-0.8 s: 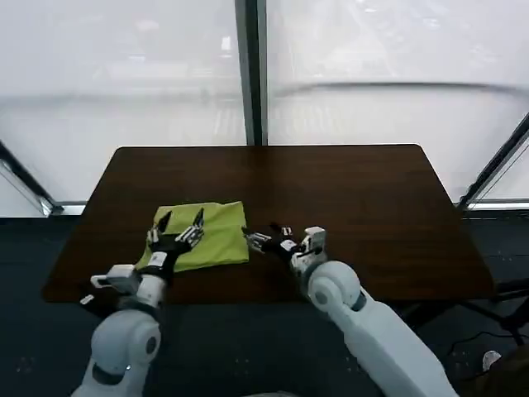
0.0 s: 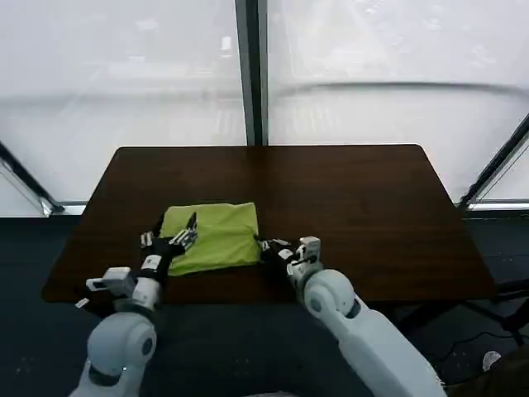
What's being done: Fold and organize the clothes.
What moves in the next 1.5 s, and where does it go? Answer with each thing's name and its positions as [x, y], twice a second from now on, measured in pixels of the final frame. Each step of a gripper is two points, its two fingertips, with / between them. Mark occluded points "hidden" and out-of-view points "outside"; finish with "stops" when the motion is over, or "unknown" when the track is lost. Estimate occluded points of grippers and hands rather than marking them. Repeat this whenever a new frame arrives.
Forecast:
folded green shirt: [209, 237] [250, 237] [260, 237] [260, 237]
left gripper: [163, 213]/[195, 212] [163, 215]/[197, 213] [156, 219]/[191, 219] [145, 227]/[182, 228]
right gripper: [254, 236]/[257, 236] [296, 233]/[303, 232] [327, 224]/[352, 221] [361, 219]/[399, 215]

